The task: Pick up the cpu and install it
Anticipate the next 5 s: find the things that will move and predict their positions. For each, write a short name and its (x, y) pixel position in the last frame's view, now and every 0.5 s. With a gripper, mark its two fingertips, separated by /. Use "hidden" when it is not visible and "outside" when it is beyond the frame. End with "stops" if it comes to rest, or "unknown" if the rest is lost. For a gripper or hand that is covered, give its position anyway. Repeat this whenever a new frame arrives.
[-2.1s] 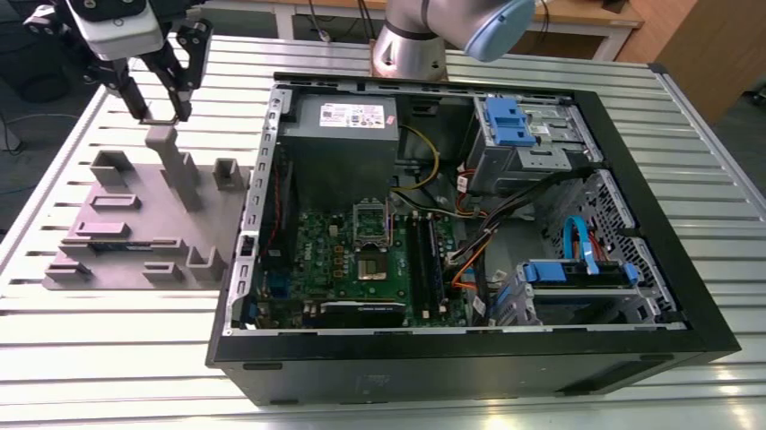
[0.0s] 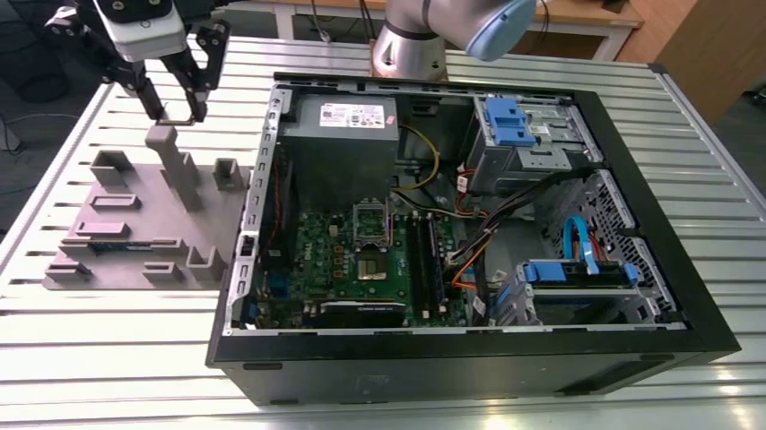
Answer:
square silver CPU chip: (177, 113) (179, 113) (181, 113) (184, 113) (187, 113) (190, 113) (192, 113) (195, 114) (199, 114) (203, 115) (206, 115)
gripper: (202, 123)/(164, 121) (203, 123)/(165, 121) (205, 123)/(167, 121) (209, 123)/(171, 122) (213, 123)/(175, 122) (215, 123)/(177, 122) (218, 123)/(179, 122) (220, 123)/(182, 122) (224, 123)/(186, 122) stops

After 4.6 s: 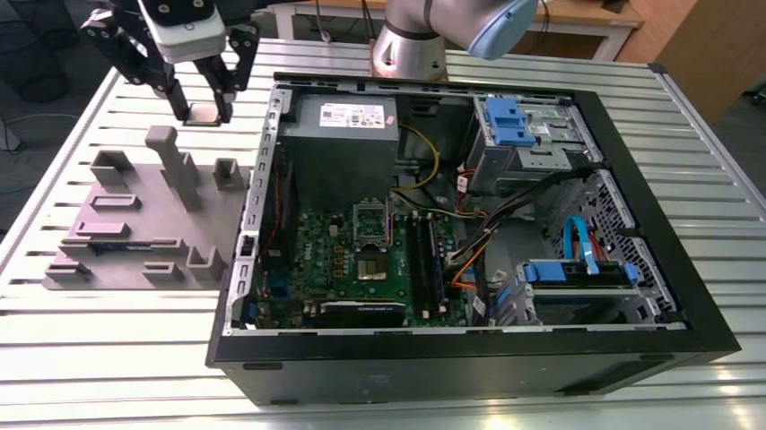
square silver CPU chip: (203, 115) (207, 115) (211, 115) (215, 116) (215, 119) (219, 121) (230, 121) (243, 122) (245, 124) stops
gripper: (228, 123)/(190, 122) (231, 123)/(193, 122) (236, 123)/(198, 122) (239, 124)/(201, 122) (240, 127)/(202, 125) (242, 129)/(204, 128) (254, 129)/(216, 128) (267, 129)/(229, 128) (271, 131)/(233, 129) (271, 134)/(233, 133) (270, 139)/(232, 138)

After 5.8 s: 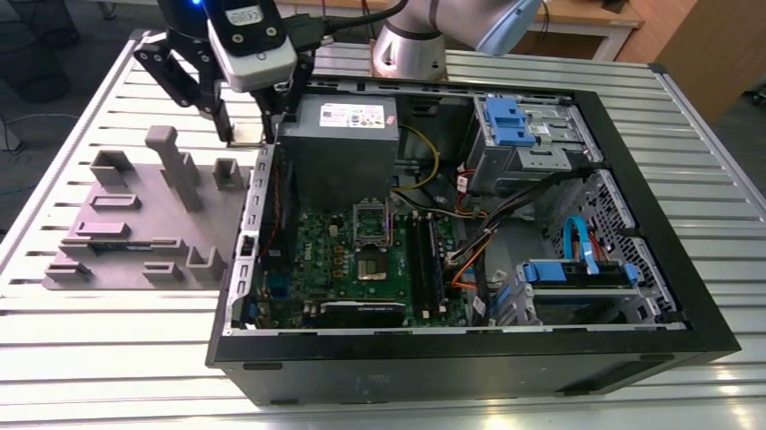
square silver CPU chip: (248, 135) (261, 136) (273, 136) (286, 137) (299, 137) (308, 138) (316, 139) (322, 141) (330, 143) (348, 143) (365, 145)
gripper: (271, 143)/(232, 141) (283, 143)/(245, 142) (302, 143)/(264, 142) (314, 143)/(276, 142) (322, 144)/(284, 142) (331, 144)/(293, 142) (339, 144)/(301, 143) (341, 148)/(303, 147) (352, 149)/(314, 148) (369, 150)/(331, 148) (385, 150)/(347, 149)

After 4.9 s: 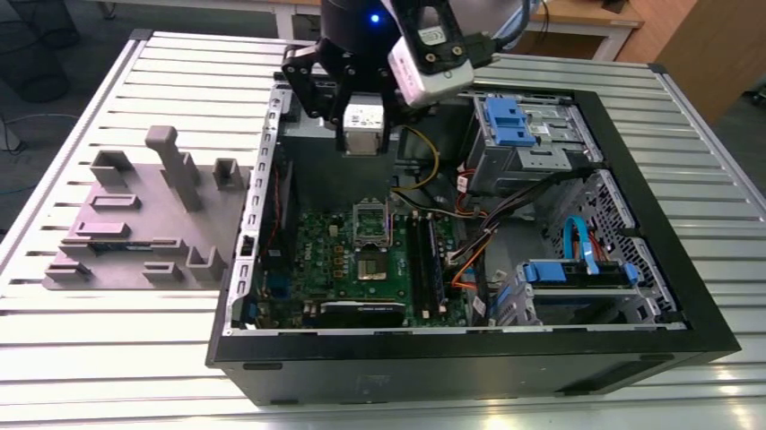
square silver CPU chip: (361, 143) (371, 145) (375, 145) (375, 145) (375, 145) (376, 145) (377, 145) (376, 149) (376, 158) (375, 171) (376, 178)
gripper: (381, 150)/(344, 148) (394, 150)/(357, 149) (395, 150)/(358, 149) (396, 150)/(359, 149) (396, 150)/(359, 149) (397, 150)/(360, 149) (397, 150)/(360, 149) (397, 154)/(360, 153) (396, 162)/(360, 161) (397, 175)/(360, 174) (396, 184)/(360, 183)

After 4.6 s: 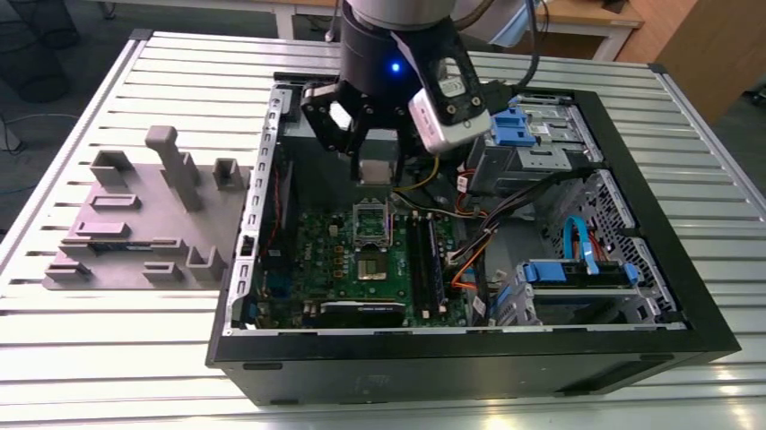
square silver CPU chip: (375, 173) (376, 179) (377, 186) (378, 192) (379, 198) (379, 203) (378, 208) (377, 213) (377, 216) stops
gripper: (397, 178)/(360, 177) (397, 186)/(361, 185) (402, 192)/(367, 191) (401, 198)/(367, 197) (400, 204)/(366, 203) (400, 209)/(366, 208) (399, 213)/(366, 213) (398, 218)/(366, 217) (398, 221)/(365, 221) stops

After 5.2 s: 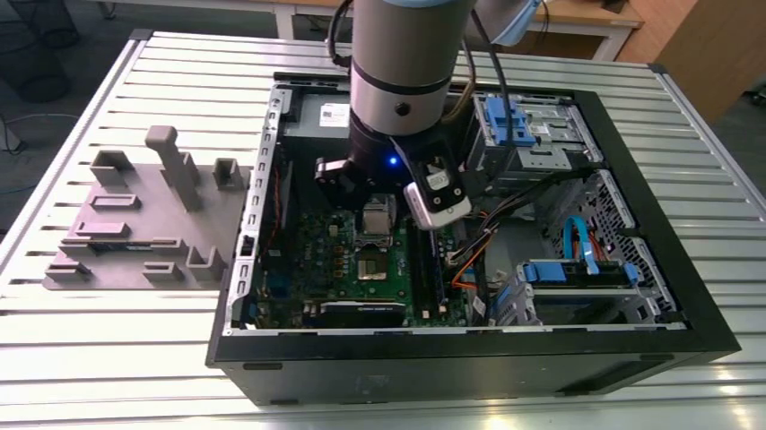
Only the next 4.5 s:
square silver CPU chip: (376, 223) (375, 229) (374, 235) (374, 241) (373, 246) (373, 251) (372, 256) (372, 261) stops
gripper: (397, 227)/(365, 227) (396, 234)/(364, 233) (394, 240)/(363, 239) (394, 245)/(363, 245) (394, 249)/(363, 249) (393, 254)/(363, 254) (393, 259)/(363, 259) (392, 263)/(363, 263) stops

